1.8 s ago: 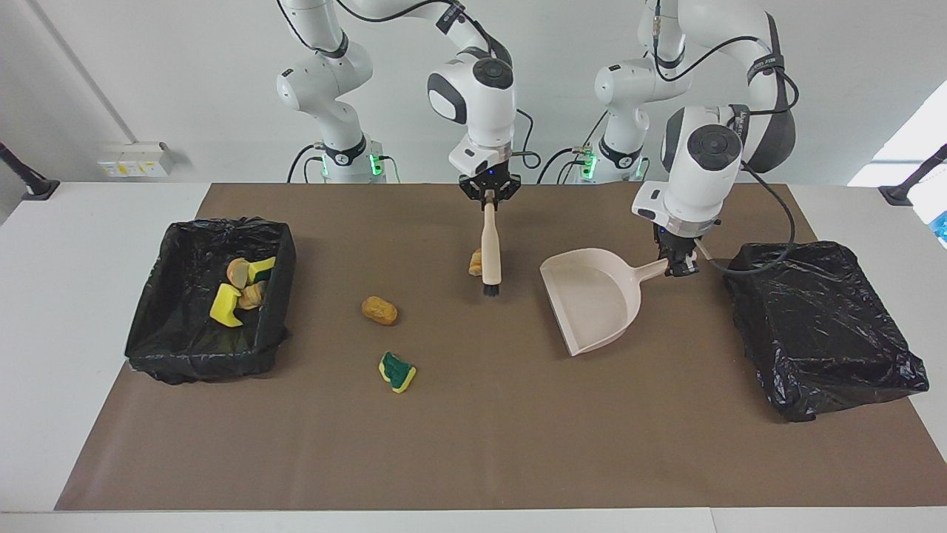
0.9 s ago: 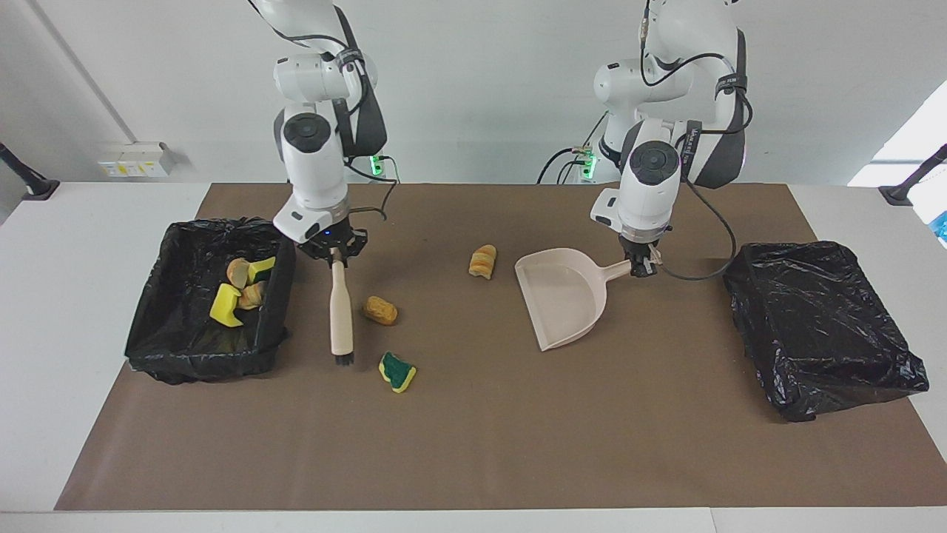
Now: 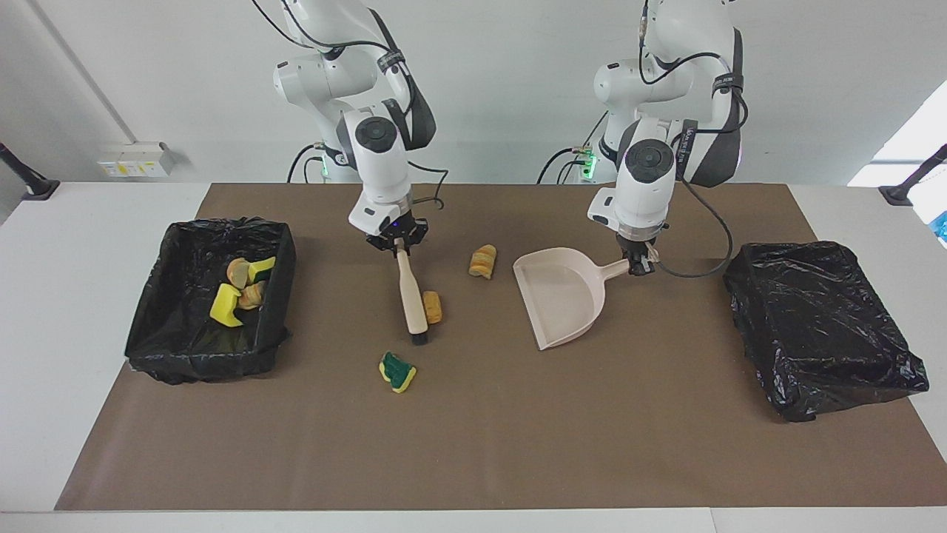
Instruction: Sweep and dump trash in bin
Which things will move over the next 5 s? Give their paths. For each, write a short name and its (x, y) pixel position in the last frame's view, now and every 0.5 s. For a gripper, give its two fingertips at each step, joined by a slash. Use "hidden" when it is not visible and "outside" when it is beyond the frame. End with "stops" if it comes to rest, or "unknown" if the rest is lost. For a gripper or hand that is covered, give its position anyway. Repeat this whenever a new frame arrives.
beige hand brush: (410, 293) (411, 305) (357, 343) (395, 343) (446, 323) (424, 318) (392, 303) (419, 290) (474, 292) (522, 279) (488, 261)
golden brown oval nugget: (431, 306) (452, 302) (451, 303) (451, 303) (454, 302) (457, 299) (457, 299) (464, 300) (498, 298) (556, 285) (553, 283)
green and yellow sponge: (397, 372) (397, 372) (397, 372) (425, 359) (473, 335) (482, 327) (482, 327) (487, 331) (506, 337) (538, 334) (539, 331)
robot's right gripper: (397, 256)/(407, 254) (412, 252)/(422, 251) (333, 297)/(345, 294) (366, 306)/(376, 302) (424, 287)/(432, 281) (389, 290)/(398, 284) (371, 260)/(382, 258) (412, 246)/(422, 246) (474, 255)/(484, 253) (520, 236)/(529, 233) (477, 216)/(487, 214)

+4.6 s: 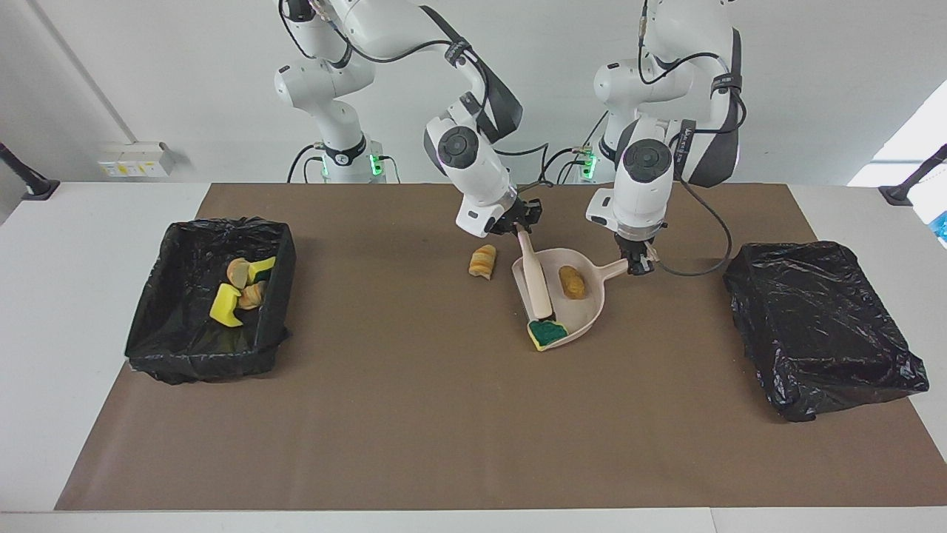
beige hand brush: (534, 275) (473, 256) (445, 240) (465, 234) (497, 253) (535, 261) (522, 277) (491, 300) (538, 289) (546, 278) (508, 271)
pale pink dustpan: (562, 293) (562, 293) (562, 293) (562, 293) (562, 293) (562, 293) (565, 299) (569, 309) (570, 309) (570, 309) (584, 318)
striped croissant piece: (482, 262) (482, 262) (482, 262) (490, 266) (514, 276) (554, 284) (564, 291) (566, 300) (568, 299) (570, 299) (579, 308)
golden brown oval nugget: (571, 281) (546, 284) (538, 286) (537, 286) (545, 286) (578, 290) (587, 294) (592, 300) (592, 301) (591, 302) (605, 308)
green and yellow sponge: (546, 333) (537, 330) (537, 330) (537, 330) (537, 330) (537, 330) (540, 335) (546, 343) (555, 339) (558, 336) (575, 344)
robot's right gripper: (518, 234)/(528, 230) (462, 213)/(472, 211) (444, 196)/(453, 196) (479, 199)/(487, 202) (497, 226)/(507, 227) (530, 222)/(540, 220) (493, 232)/(504, 230) (465, 260)/(475, 257) (501, 257)/(511, 252) (521, 243)/(531, 238) (478, 233)/(489, 230)

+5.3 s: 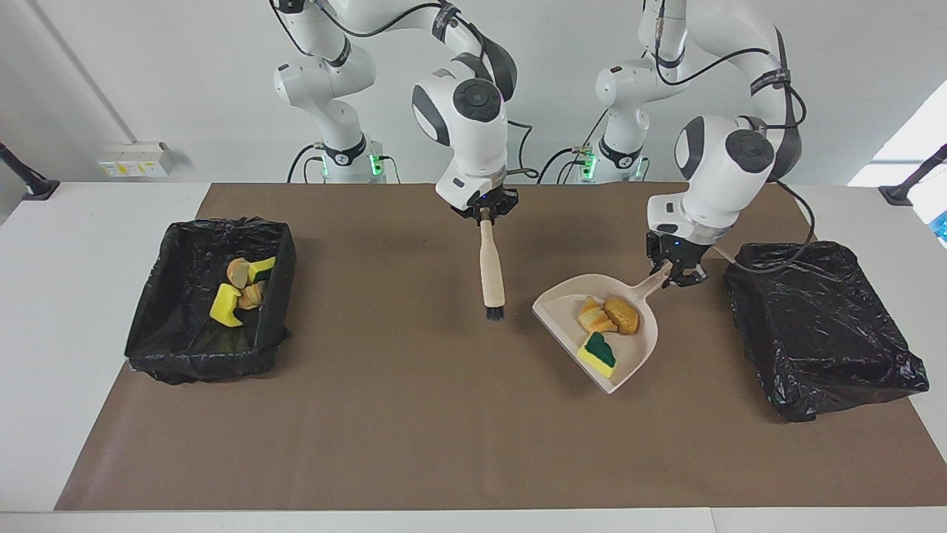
beige hand brush: (490, 265) (513, 233) (519, 227) (522, 221) stops
pale pink dustpan: (601, 326) (677, 295) (764, 273) (842, 262) (877, 278) (895, 284) (912, 286) (913, 290) (896, 294) (873, 285) (800, 299)
striped croissant piece: (595, 315) (666, 285) (752, 263) (829, 253) (863, 267) (836, 276) (798, 281) (795, 280) (796, 280) (796, 280) hidden
golden brown oval nugget: (621, 315) (699, 288) (787, 271) (866, 264) (904, 275) (889, 284) (857, 302) (846, 312) (845, 312) (845, 312) hidden
green and yellow sponge: (596, 354) (665, 319) (748, 293) (823, 280) (857, 298) (847, 308) (809, 319) (790, 326) (790, 326) (790, 326) hidden
robot's left gripper: (655, 276)/(666, 286) (741, 254)/(751, 266) (841, 233)/(850, 245) (934, 243)/(943, 255) outside outside outside outside outside outside (821, 215)/(840, 222)
robot's right gripper: (480, 222)/(491, 222) (503, 198)/(513, 198) (512, 190)/(521, 189) (512, 192)/(534, 191) (486, 212)/(525, 208) (409, 229)/(452, 224) (335, 242)/(381, 241) (227, 240)/(277, 242) (200, 179)/(249, 182) (215, 177)/(265, 179) (209, 179)/(262, 182)

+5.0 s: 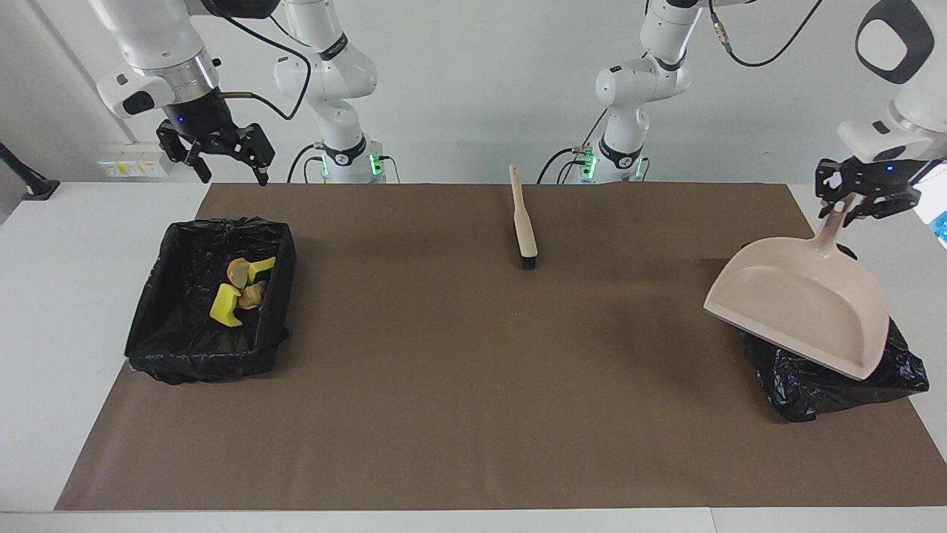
pale pink dustpan: (803, 299) (674, 307) (578, 320) (531, 329) (509, 327) stops
robot's left gripper: (825, 215)/(844, 222) (673, 220)/(690, 224) (574, 247)/(589, 249) (519, 263)/(532, 264) (509, 261)/(522, 263) (505, 262)/(518, 264) (497, 261)/(527, 265) (541, 277)/(581, 276) (639, 266)/(681, 258) (716, 223)/(762, 217) (726, 186)/(776, 181)

